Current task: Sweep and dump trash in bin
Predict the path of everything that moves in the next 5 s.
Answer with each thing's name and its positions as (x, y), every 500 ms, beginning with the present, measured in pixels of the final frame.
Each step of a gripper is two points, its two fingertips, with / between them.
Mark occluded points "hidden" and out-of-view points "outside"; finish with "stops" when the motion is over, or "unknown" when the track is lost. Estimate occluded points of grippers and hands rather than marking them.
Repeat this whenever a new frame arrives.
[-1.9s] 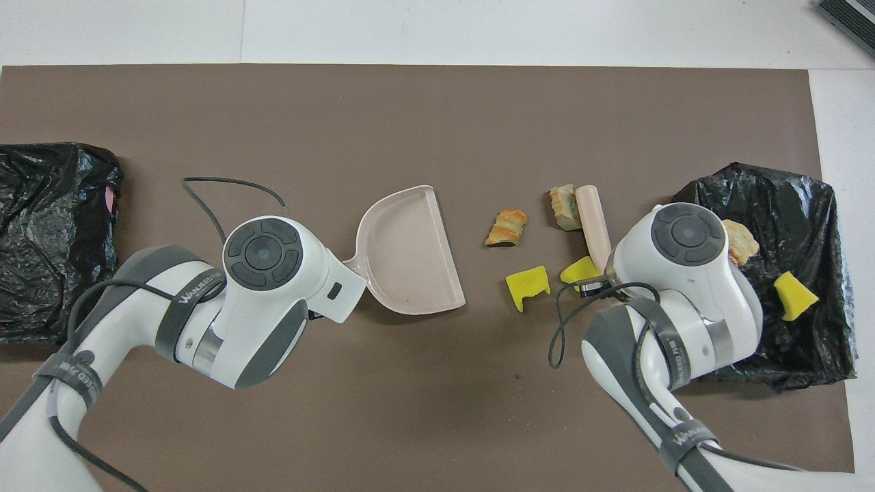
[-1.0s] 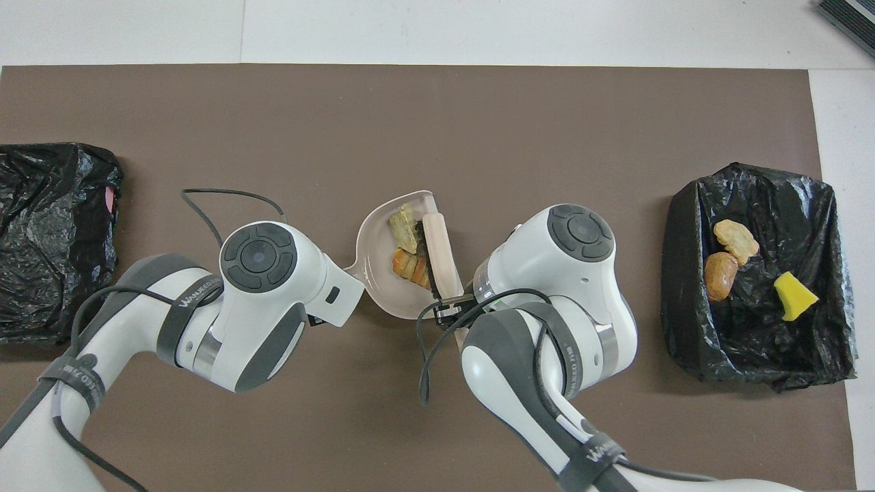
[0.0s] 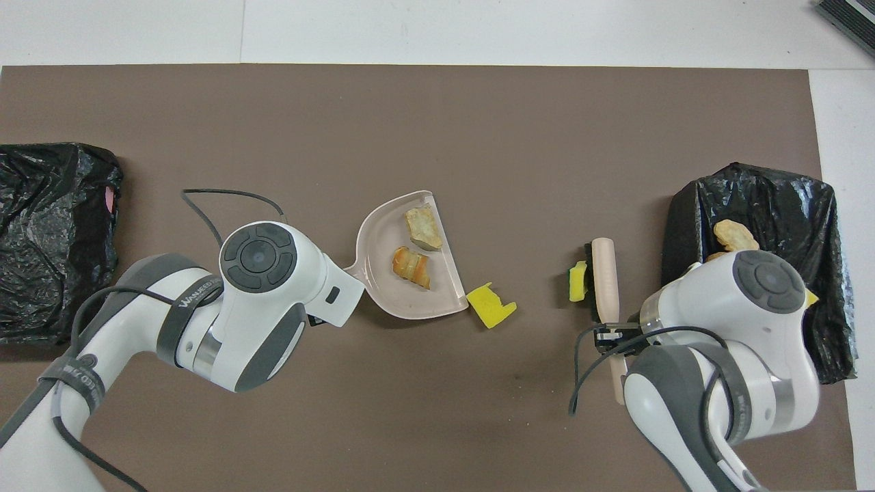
beige dustpan: (396, 258) (396, 258) (396, 258) (396, 258) (396, 258) (396, 256) (393, 253) (355, 224) (301, 183) (184, 183) (60, 188)
beige hand brush: (610, 314) (584, 319) (535, 323) (465, 320) (440, 298) (438, 283) (435, 271) (440, 303) (448, 356) (425, 381) (397, 403)
pale bread chunk: (422, 228) (421, 228) (421, 228) (421, 228) (415, 227) (412, 223) (410, 220) (363, 188) (298, 141) (174, 141) (42, 147)
orange croissant piece: (410, 267) (410, 267) (410, 267) (408, 265) (400, 257) (399, 254) (398, 252) (357, 223) (298, 181) (175, 185) (43, 195)
yellow sponge piece: (491, 305) (491, 305) (488, 306) (434, 292) (402, 291) (402, 287) (403, 284) (368, 250) (317, 204) (195, 207) (64, 218)
yellow sponge piece: (578, 282) (560, 284) (512, 288) (447, 290) hidden (442, 279) (443, 275) (409, 235) (359, 179) (238, 182) (107, 193)
robot's left gripper: (318, 290)/(314, 273) (318, 290)/(314, 273) (318, 290)/(314, 273) (318, 290)/(313, 273) (319, 291)/(315, 275) (323, 294)/(316, 278) (323, 293)/(315, 278) (301, 281)/(289, 269) (214, 248)/(198, 237) (57, 258)/(39, 246) outside
robot's right gripper: (617, 351)/(603, 350) (607, 354)/(594, 354) (550, 357)/(537, 358) (476, 357)/(463, 358) (443, 341)/(429, 342) (448, 317)/(433, 319) (469, 316)/(454, 319) (502, 352)/(485, 354) (454, 413)/(437, 414) (418, 445)/(403, 447) (404, 442)/(389, 443)

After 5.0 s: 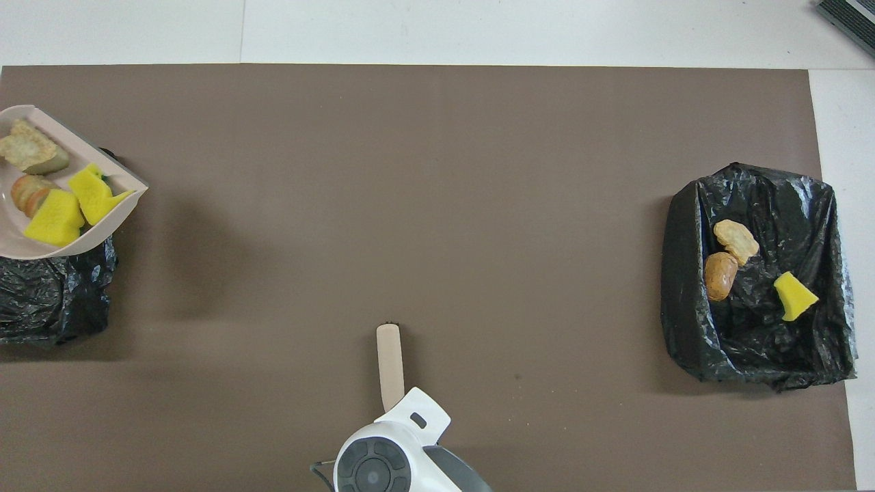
beige dustpan: (49, 189) (20, 207) (3, 257) hidden hidden hidden hidden hidden (18, 167) (120, 149) (299, 161)
pale bread chunk: (31, 148) (6, 165) hidden hidden (22, 186) (21, 186) (20, 186) (20, 186) (20, 186) (20, 186) hidden
orange croissant piece: (31, 195) (1, 213) hidden hidden (1, 221) (3, 223) (6, 225) (6, 226) (6, 228) (6, 228) hidden
yellow sponge piece: (53, 219) (12, 235) hidden hidden (7, 272) (10, 280) (13, 290) (11, 290) (7, 286) (7, 286) hidden
yellow sponge piece: (96, 194) (51, 215) hidden hidden hidden hidden (9, 264) (4, 267) (4, 261) (4, 261) hidden
robot's left gripper: outside outside outside outside outside outside outside outside outside (41, 245)/(16, 237) (298, 238)/(278, 236)
robot's right gripper: (404, 442)/(390, 443) (418, 439)/(377, 440) (468, 402)/(404, 407) (563, 326)/(494, 342) (679, 263)/(611, 291) (781, 240)/(708, 258) (856, 249)/(777, 256) (854, 263)/(775, 267) (856, 264)/(776, 262) stops

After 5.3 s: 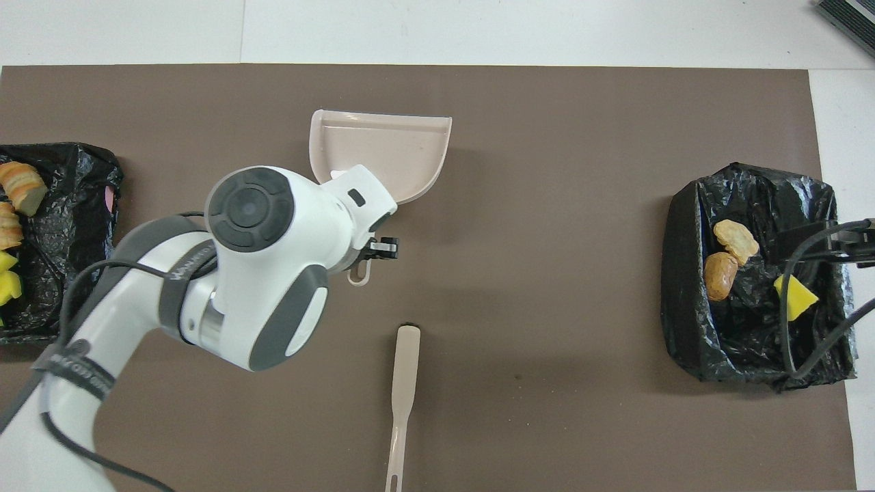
beige dustpan: (379, 172) (414, 183) (414, 194) (409, 198) stops
robot's left gripper: (374, 248)/(356, 247) (411, 255)/(393, 254) (412, 265)/(395, 264) (422, 254)/(387, 258) (391, 220)/(340, 231) (318, 213)/(263, 223) (210, 217)/(150, 222) (144, 223)/(80, 225) (89, 216)/(12, 218) (43, 218)/outside (54, 234)/outside

